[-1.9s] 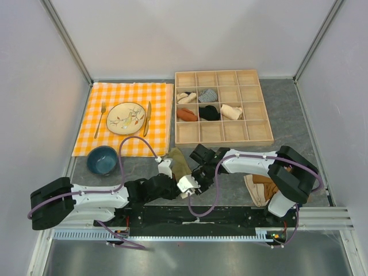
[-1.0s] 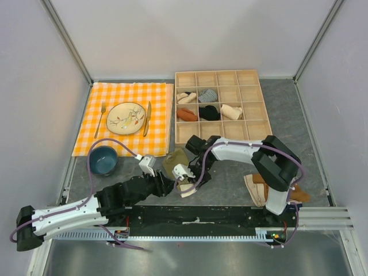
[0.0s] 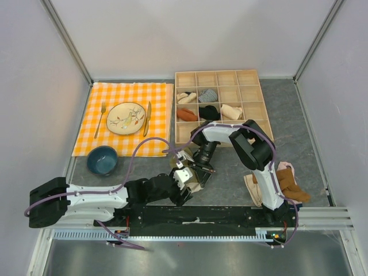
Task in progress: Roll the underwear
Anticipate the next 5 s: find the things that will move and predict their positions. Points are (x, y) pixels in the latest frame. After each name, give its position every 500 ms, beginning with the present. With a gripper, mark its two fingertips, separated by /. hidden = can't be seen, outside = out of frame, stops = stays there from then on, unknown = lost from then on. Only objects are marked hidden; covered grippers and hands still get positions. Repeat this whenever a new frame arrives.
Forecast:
olive green underwear: (186, 171) (187, 172) (187, 172) (189, 171) (187, 171) (187, 170) (187, 168) (188, 171) (195, 176) (198, 178) (199, 177)
robot's left gripper: (185, 183)/(193, 196) (191, 189)/(194, 195) (192, 194)/(192, 194) (190, 193)/(190, 193) (191, 190)/(191, 190) (192, 189)/(192, 189) (188, 185)/(191, 184) (173, 173)/(179, 175) (173, 181)/(182, 188) (190, 183)/(197, 196) (195, 186)/(200, 197)
robot's right gripper: (202, 186)/(201, 186) (202, 186)/(202, 185) (202, 186)/(201, 185) (204, 180)/(202, 176) (209, 195)/(202, 189) (203, 189)/(197, 183) (197, 183)/(196, 181) (199, 187)/(198, 186) (204, 190)/(203, 189) stops

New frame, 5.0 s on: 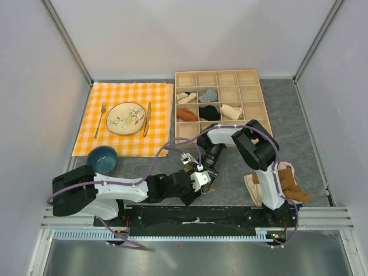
olive green underwear: (199, 177) (200, 178) (201, 178) (202, 178) (202, 176) (201, 174) (201, 172) (200, 180) (203, 182) stops
robot's left gripper: (195, 186)/(200, 197) (199, 193)/(199, 193) (200, 194)/(200, 194) (201, 193)/(201, 193) (202, 192)/(202, 192) (201, 191)/(201, 191) (194, 185)/(199, 184) (177, 173)/(182, 176) (185, 184)/(189, 193) (197, 185)/(200, 195) (200, 184)/(204, 195)
robot's right gripper: (206, 191)/(205, 190) (207, 191)/(206, 189) (214, 174)/(213, 170) (219, 190)/(213, 182) (214, 191)/(207, 185) (212, 190)/(206, 184) (208, 187)/(206, 184) (209, 190)/(207, 188) (211, 189)/(209, 188) stops

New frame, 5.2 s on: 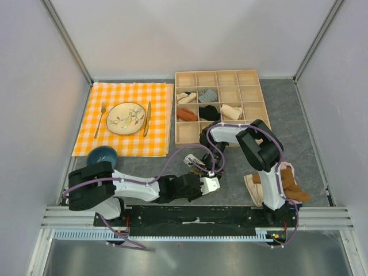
robot's left gripper: (202, 187)/(203, 192) (204, 191)/(204, 191) (204, 191)/(204, 191) (203, 190)/(203, 190) (202, 188)/(203, 189) (189, 177)/(195, 179) (178, 171)/(185, 177) (168, 166)/(180, 174) (178, 175)/(188, 188) (189, 180)/(196, 196) (190, 180)/(198, 196)
robot's right gripper: (212, 189)/(211, 188) (214, 181)/(211, 176) (225, 167)/(224, 162) (219, 189)/(212, 179) (214, 190)/(207, 182) (210, 186)/(207, 183) stops

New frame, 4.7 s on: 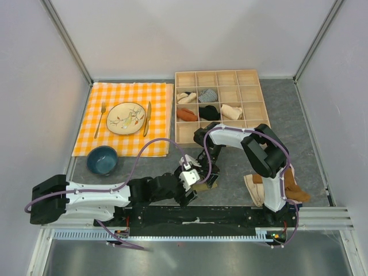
olive green underwear: (204, 182) (204, 182) (204, 182) (204, 182) (204, 182) (205, 182) (207, 182) (208, 181) (212, 181) stops
robot's left gripper: (189, 181)/(197, 196) (190, 180)/(198, 195) (192, 181)/(200, 197) (194, 183)/(201, 199) (193, 182)/(200, 198) (195, 182)/(200, 194) (199, 189)/(199, 189) (200, 187)/(200, 187) (206, 189)/(206, 189) (204, 189)/(204, 189) (203, 188)/(203, 188)
robot's right gripper: (208, 187)/(207, 185) (208, 187)/(207, 185) (208, 187)/(207, 185) (208, 187)/(207, 185) (208, 187)/(207, 185) (208, 187)/(207, 185) (209, 188)/(208, 185) (213, 171)/(213, 165) (220, 167)/(218, 159) (219, 165)/(218, 157) (229, 158)/(232, 151)

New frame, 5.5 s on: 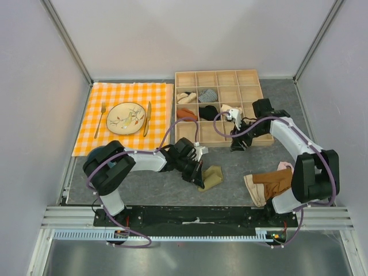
robot's left gripper: (203, 187)/(203, 187) (204, 185)/(204, 185) (205, 185)/(205, 185) (202, 182)/(205, 183) (193, 170)/(203, 172) (199, 179)/(207, 182) (202, 184)/(202, 184) stops
robot's right gripper: (230, 150)/(232, 143) (218, 184)/(214, 177) (217, 184)/(213, 177) (215, 180)/(213, 177) (215, 180)/(213, 177) (215, 180)/(213, 177) (214, 180)/(212, 177) (212, 178)/(207, 167) (215, 170)/(214, 160) (216, 174)/(212, 164) (217, 185)/(211, 175)

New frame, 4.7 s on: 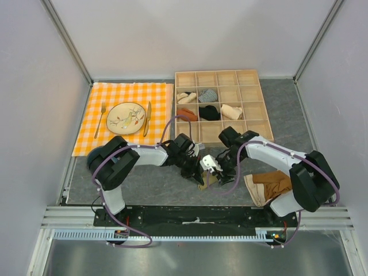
robot's left gripper: (202, 184)/(202, 184) (202, 184)/(202, 184) (193, 174)/(198, 174) (182, 175)/(190, 183) (197, 173)/(203, 185) (199, 169)/(205, 181) (180, 164)/(193, 177) (187, 175)/(195, 191) (198, 180)/(203, 197) (198, 178)/(203, 194) (205, 183)/(205, 185)
robot's right gripper: (218, 185)/(213, 175) (216, 184)/(211, 174) (212, 179)/(210, 175) (210, 180)/(209, 176) (210, 181)/(209, 178) stops

